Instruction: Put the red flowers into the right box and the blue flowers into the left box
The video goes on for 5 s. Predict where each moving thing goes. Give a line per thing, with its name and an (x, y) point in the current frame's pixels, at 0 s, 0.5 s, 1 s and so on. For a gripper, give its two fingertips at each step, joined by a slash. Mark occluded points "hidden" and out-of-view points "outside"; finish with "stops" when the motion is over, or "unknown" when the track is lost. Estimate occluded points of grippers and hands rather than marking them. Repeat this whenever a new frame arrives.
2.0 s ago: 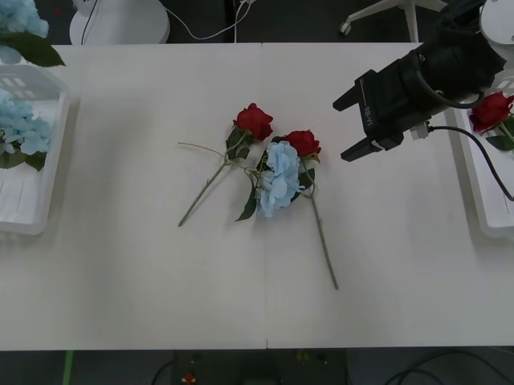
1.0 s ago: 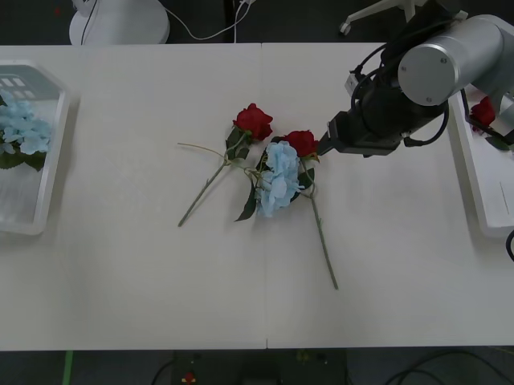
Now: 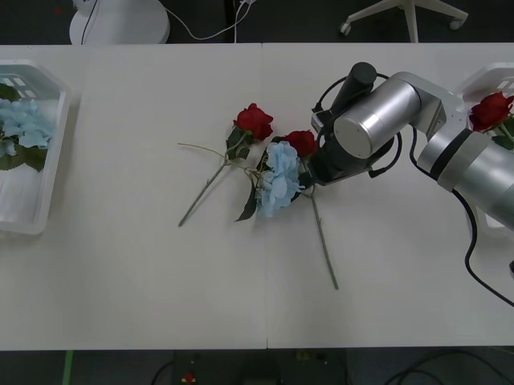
red rose: (310, 191) (310, 191) (310, 191) (320, 179) (353, 154) (464, 87) hidden hidden hidden hidden (509, 95)
red rose: (235, 150) (235, 150) (235, 150) (235, 150) (235, 150) (235, 150) (235, 149) (234, 148) (205, 111) (175, 74) (150, 38)
robot's left gripper: outside outside (108, 113)/(76, 106) (171, 139)/(143, 122) (193, 174)/(167, 155) (220, 183)/(191, 163) (213, 192)/(189, 174) (204, 186)/(203, 186) (204, 163)/(204, 162) (177, 120)/(177, 120) (142, 92)/(142, 92)
robot's right gripper: (310, 180)/(346, 168) (301, 182)/(335, 170) (303, 181)/(328, 173) (316, 177)/(317, 177) (348, 139)/(348, 139) (465, 65)/(466, 65) outside outside outside outside (494, 96)/outside

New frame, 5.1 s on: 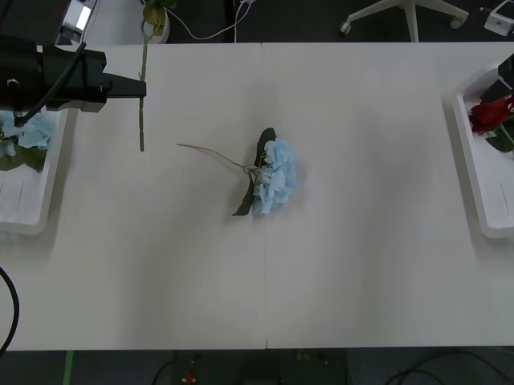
red rose: (149, 34) (198, 45) (247, 56) (271, 55) (273, 57) (273, 57) (273, 57) (273, 57) (274, 61) (293, 66) (319, 71)
robot's left gripper: (144, 88)/(144, 88) (193, 110)/(193, 110) (239, 118)/(239, 118) (265, 115)/(265, 115) (265, 115)/(265, 115) (265, 115)/(265, 115) (265, 115)/(265, 115) (266, 115)/(265, 115) (266, 114)/(265, 114) (271, 111)/(261, 116) (271, 111)/(261, 116)
robot's right gripper: (486, 96)/outside (413, 109)/(421, 70) (399, 157)/(404, 128) (366, 177)/(369, 176) (303, 177)/(301, 187) (261, 155)/(259, 171) (244, 145)/(244, 163) (240, 146)/(240, 152) (237, 146)/(237, 146) (237, 146)/(237, 146) (264, 166)/(264, 167)

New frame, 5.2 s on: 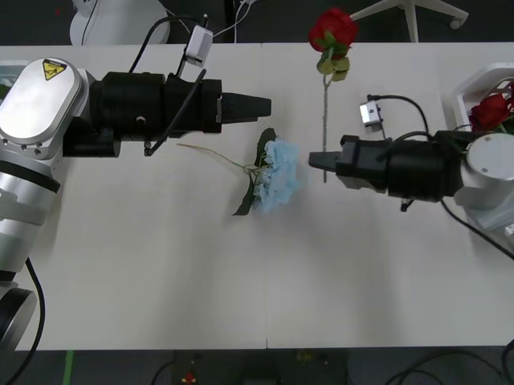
red rose: (331, 74) (473, 44) hidden hidden hidden hidden hidden hidden hidden hidden hidden
blue hydrangea: (259, 172) (259, 172) (259, 172) (259, 172) (258, 172) (257, 176) (255, 179) (255, 181) (246, 129) (144, 48) hidden
robot's left gripper: (268, 106)/(258, 112) (185, 116)/(175, 88) (122, 158)/(123, 112) (160, 148)/(175, 105) (204, 172)/(221, 134) (215, 189)/(231, 153) (217, 186)/(229, 164) (222, 176)/(223, 176) (227, 141)/(227, 141) (136, 72)/(136, 71) outside
robot's right gripper: (309, 158)/(309, 158) (480, 130)/(481, 130) outside outside outside outside (497, 150)/outside (451, 166)/(457, 127) (411, 163)/(412, 124) (384, 158)/(386, 120) (368, 149)/(371, 112)

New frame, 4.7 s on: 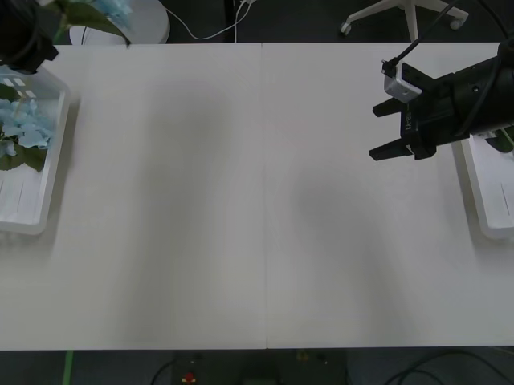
blue hydrangea: (80, 16) hidden hidden (2, 82) (2, 82) (2, 82) (2, 82) hidden hidden hidden hidden
robot's left gripper: (58, 53)/(58, 52) outside outside outside outside outside outside (55, 111)/(27, 96) (123, 94)/(107, 87) (170, 71)/(149, 35) (162, 48)/outside

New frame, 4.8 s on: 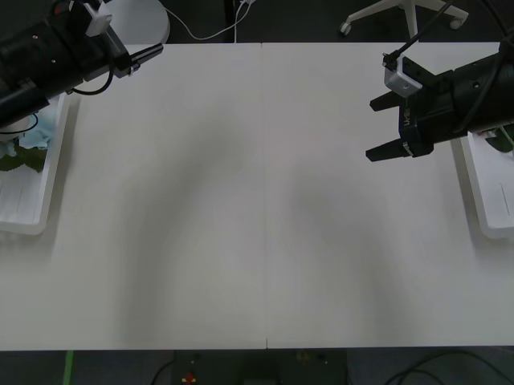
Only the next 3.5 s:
robot's left gripper: (158, 41)/outside (138, 79)/(113, 30) (120, 106)/(90, 64) (128, 111)/(113, 67) (114, 120)/(111, 78) (104, 133)/(104, 94) (107, 146)/(112, 105) (110, 153)/(116, 113)

